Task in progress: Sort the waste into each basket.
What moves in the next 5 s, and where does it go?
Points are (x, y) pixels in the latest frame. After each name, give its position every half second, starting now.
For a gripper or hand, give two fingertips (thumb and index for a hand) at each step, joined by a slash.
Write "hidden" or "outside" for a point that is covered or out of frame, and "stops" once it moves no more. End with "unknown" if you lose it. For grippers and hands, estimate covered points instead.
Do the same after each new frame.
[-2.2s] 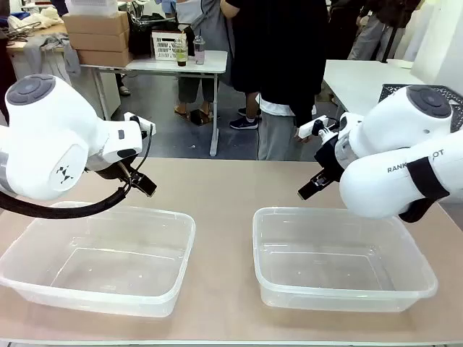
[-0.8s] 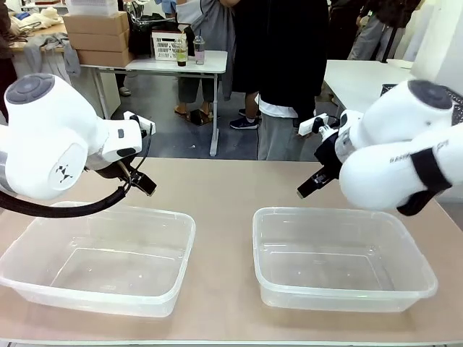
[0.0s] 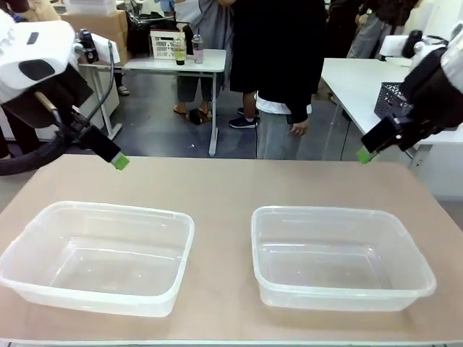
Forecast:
dark gray perforated basket: (422, 111) (418, 111) (411, 111) (400, 139) (390, 166) (386, 177) (388, 178) (390, 180) stops
crushed black Pepsi can: hidden hidden (415, 96) (407, 126) (400, 156) hidden hidden hidden hidden hidden hidden
dented red soda can: hidden hidden (422, 101) (413, 134) (403, 167) hidden hidden hidden hidden hidden hidden
hand on the left: (306, 132)/(302, 136) (276, 133)/(271, 138) (239, 142)/(234, 147) (250, 149)/(244, 154) (260, 155)/(254, 160) outside outside outside outside outside outside
hand on the right: outside (344, 91)/(352, 95) (386, 86)/(396, 88) (394, 110)/(403, 113) (403, 134)/(410, 138) outside outside outside outside outside outside
robot's left gripper: (125, 165)/(100, 144) (124, 160)/(106, 159) (46, 118)/(42, 155) (50, 123)/(43, 159) (17, 157)/outside outside (14, 187)/outside (31, 229)/outside (38, 234)/(3, 234) (47, 247)/(14, 245) (39, 247)/(31, 246)
robot's right gripper: (399, 152)/(362, 160) (372, 166)/(345, 151) (388, 141)/(385, 94) (387, 146)/(381, 101) (311, 156)/(287, 119) (223, 236)/(178, 225) (221, 256)/(174, 251) (203, 287)/(152, 287) (205, 282)/(155, 281) (211, 282)/(169, 274) (198, 282)/(170, 278)

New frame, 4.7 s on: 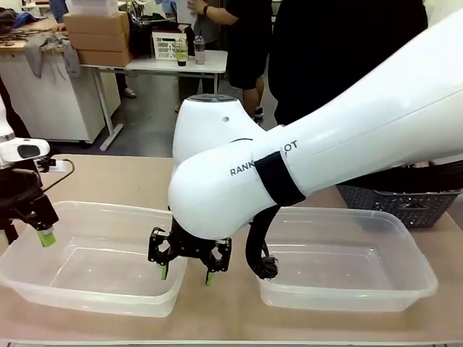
clear plastic bin: (100, 258) (99, 256) (98, 253) (97, 251) (108, 226) (119, 200) (144, 182) (207, 189) (236, 196) stops
crushed black Pepsi can: hidden hidden hidden hidden hidden (394, 166) (388, 158) (390, 157) (390, 159) (377, 159) (324, 154)
dented red soda can: hidden hidden hidden hidden hidden (378, 163) (375, 166) (382, 168) (388, 175) (390, 181) (385, 167)
crushed red soda can: hidden hidden hidden hidden hidden hidden (382, 180) (386, 184) (387, 187) stops
hand on the left: outside outside outside outside outside (389, 160)/(378, 172) (377, 157)/(366, 166) (384, 153)/(375, 167) outside outside outside
hand on the right: outside outside outside outside outside (384, 147)/(394, 164) (378, 142)/(388, 155) outside outside (379, 160)/(386, 164) (378, 155)/(385, 158)
robot's left gripper: (43, 249)/(22, 248) (41, 246)/(30, 245) (37, 245)/(35, 245) (32, 241)/(30, 241) (39, 185)/(36, 185) (58, 172)/(55, 173) (68, 173)/(65, 174) (134, 177)/(131, 178) (155, 194)/(152, 195) stops
robot's right gripper: (195, 286)/(177, 283) (188, 277)/(187, 276) (188, 271)/(186, 271) (188, 267)/(185, 267) (209, 220)/(207, 219) (225, 204)/(222, 204) (234, 193)/(231, 193) (302, 192)/(300, 192) (318, 202)/(315, 202) (319, 206)/(317, 205) (320, 206)/(317, 205)

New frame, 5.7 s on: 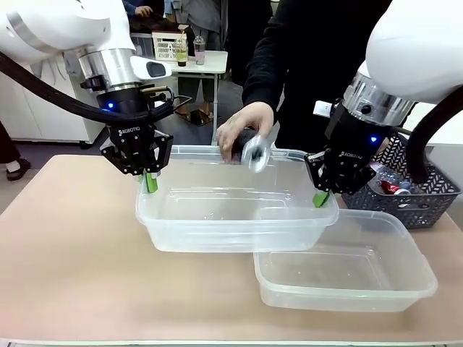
clear plastic bin: (237, 198) (237, 198) (237, 198) (237, 198) (237, 198) (237, 198) (237, 198) (237, 198) (239, 179) (243, 172) (244, 171)
crushed black Pepsi can: (250, 147) (249, 172) (247, 196) (247, 211) (248, 212) (250, 214) (270, 226) (271, 227) (269, 210) (270, 199) (271, 197)
dented red soda can: (379, 147) (330, 154) (281, 161) (253, 168) (255, 175) (258, 182) (260, 187) (261, 187) (260, 171) (263, 160) (263, 158)
crushed red soda can: (392, 190) (392, 190) (393, 189) (362, 191) (286, 196) (211, 201) (205, 219) (205, 223) (211, 200) (217, 189) (218, 187)
hand on the left: (261, 139)/(228, 160) (267, 144)/(237, 156) (273, 148)/(247, 153) (272, 150)/(247, 151) (261, 149)/(232, 152) (249, 147)/(218, 152) (243, 139)/(237, 144) (220, 114)/(218, 141) (179, 110)/(188, 157) (189, 124)/(194, 162) (192, 126)/(195, 163)
hand on the right: (376, 148)/(383, 148) (376, 160)/(390, 162) (376, 172)/(396, 177) (379, 171)/(400, 177) (387, 152)/(402, 156) (394, 134)/(405, 136) outside (321, 134)/(324, 142) (294, 123)/(281, 160) (289, 131)/(282, 164) (288, 133)/(282, 165)
robot's left gripper: (155, 192)/(152, 192) (155, 192)/(152, 192) (155, 192)/(152, 192) (155, 192)/(152, 192) (155, 192)/(152, 192) (155, 192)/(152, 192) (155, 192)/(152, 192) (155, 192)/(152, 193) (168, 171)/(165, 171) (174, 164)/(171, 164) (174, 164)/(171, 164)
robot's right gripper: (320, 206)/(317, 205) (320, 206)/(317, 205) (320, 206)/(317, 205) (320, 206)/(317, 205) (320, 206)/(317, 205) (320, 206)/(317, 205) (320, 206)/(318, 205) (319, 207)/(317, 206) (312, 186)/(310, 186) (309, 173)/(307, 173) (310, 174)/(308, 174)

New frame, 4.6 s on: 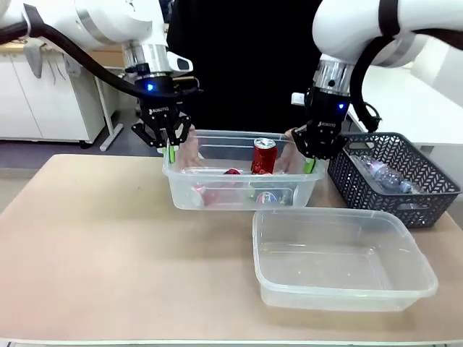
clear plastic bin: (244, 171) (244, 171) (244, 171) (241, 163) (241, 151) (245, 151) (244, 152) (237, 149) (214, 138) (163, 128) (109, 147)
crushed black Pepsi can: (271, 197) (271, 197) (271, 197) (268, 189) (266, 176) (268, 176) (267, 176) (261, 173) (230, 160) (161, 153) (95, 175)
dented red soda can: (263, 158) (263, 158) (263, 158) (263, 151) (264, 141) (265, 140) (265, 141) (258, 137) (230, 132) (157, 128) (96, 157)
crushed red soda can: (218, 187) (218, 187) (218, 187) (216, 181) (218, 168) (221, 167) (220, 167) (215, 165) (198, 153) (168, 142) (124, 150)
hand on the left: (191, 127)/(195, 163) (192, 126)/(196, 163) (192, 127)/(197, 164) (190, 121)/(205, 159) (196, 113)/(214, 149) (198, 115)/(216, 148) (198, 115)/(216, 148) (192, 113)/(211, 146) outside outside outside
hand on the right: (288, 133)/(282, 165) (288, 133)/(282, 165) (288, 134)/(282, 166) (287, 126)/(276, 158) (286, 117)/(275, 146) (286, 117)/(276, 145) (285, 117)/(276, 145) (279, 114)/(270, 142) outside (198, 136)/(203, 142) (240, 145)/(246, 151)
robot's left gripper: (174, 164)/(171, 164) (174, 164)/(171, 164) (174, 164)/(171, 164) (186, 145)/(154, 151) (170, 117)/(136, 126) (168, 135)/(130, 149) (169, 127)/(131, 140) (182, 131)/(144, 145) (276, 230)/(224, 234) (275, 226)/(224, 231) (275, 251)/(232, 256)
robot's right gripper: (310, 174)/(308, 174) (310, 174)/(308, 174) (310, 174)/(308, 174) (322, 154)/(295, 150) (351, 141)/(322, 131) (368, 152)/(335, 136) (367, 148)/(333, 132) (374, 150)/(340, 133) outside/(446, 201) outside/(447, 209) (461, 240)/(423, 243)

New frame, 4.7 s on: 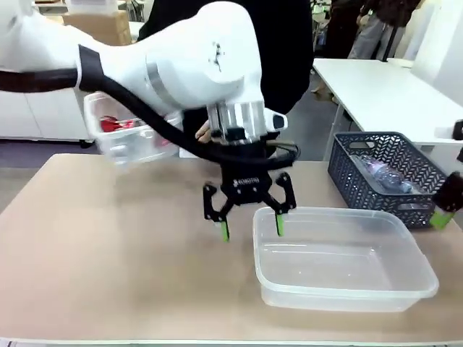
clear plastic bin: (135, 124) (91, 163) (73, 178) stops
clear plastic bin: (341, 259) (341, 259) (341, 259) (341, 259) (341, 259) (341, 259) (344, 257) (343, 248) (302, 221) (261, 195) (245, 185)
crushed black Pepsi can: (124, 151) (75, 191) (55, 207) stops
dented red soda can: (116, 127) (82, 177) (67, 198) stops
crushed red soda can: (153, 137) (105, 159) (85, 168) stops
hand on the left: outside outside outside outside outside (400, 163)/(387, 188) (384, 160)/(382, 172) (386, 179)/(374, 185) (384, 163)/(375, 172) (381, 147)/(376, 159) (381, 160)/(372, 171)
hand on the right: (198, 136)/(203, 142) (269, 151)/(275, 156) (284, 159)/(290, 163) (297, 150)/(302, 155) (343, 115)/(344, 126) (386, 143)/(392, 154) outside (377, 149)/(397, 156) (380, 158)/(401, 167) (382, 167)/(406, 178) (374, 159)/(401, 177)
robot's left gripper: (279, 236)/(231, 242) (271, 252)/(229, 257) (272, 253)/(230, 258) (271, 255)/(236, 259) (266, 256)/(246, 258) (258, 256)/(254, 257) (258, 256)/(255, 257) (250, 233)/(248, 234) (193, 199)/(191, 200) (164, 184)/(162, 185) (164, 183)/(162, 183)
robot's right gripper: outside/(435, 228) (461, 239)/(423, 242) (432, 253)/(395, 257) (423, 240)/(385, 242) (403, 252)/(394, 252) (404, 252)/(396, 252) (403, 250)/(400, 250) (422, 246)/(419, 246) (357, 187)/(354, 187) (315, 176)/(314, 176) (315, 176)/(313, 176)

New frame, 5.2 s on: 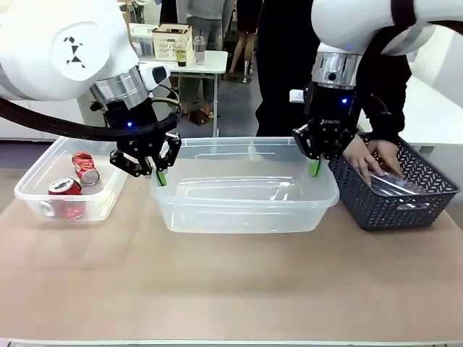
small water bottle with blue cap: (386, 178) (378, 136) (222, 93) (210, 152) (195, 186) (193, 193) (199, 194) (199, 194) (190, 194) (184, 194) (184, 194)
clear plastic cup: (383, 187) (383, 187) (383, 187) (370, 157) (303, 117) (245, 132) (241, 172) (237, 182) (226, 185) (218, 188) (218, 188)
large clear plastic bottle: (389, 181) (389, 181) (389, 181) (391, 181) (391, 181) (391, 181) (336, 122) (246, 88) (238, 131) (249, 170) (257, 174)
hand on the left: (382, 173)/(370, 184) (367, 116)/(367, 146) (231, 80)/(209, 100) (221, 126)/(178, 132) (282, 94)/(271, 130) (250, 127)/(223, 149) (250, 95)/(240, 109) (250, 74)/(236, 105) (247, 119)/(227, 135) (233, 150)/(218, 153) (201, 136)/(205, 142)
hand on the right: (368, 151)/(396, 173) (383, 119)/(389, 134) (358, 170)/(389, 194) (356, 139)/(387, 159) (313, 117)/(308, 133) (350, 158)/(381, 164) (355, 117)/(371, 119) (303, 87)/(297, 110) (298, 102)/(296, 118) (293, 118)/(296, 126) (266, 121)/(266, 131)

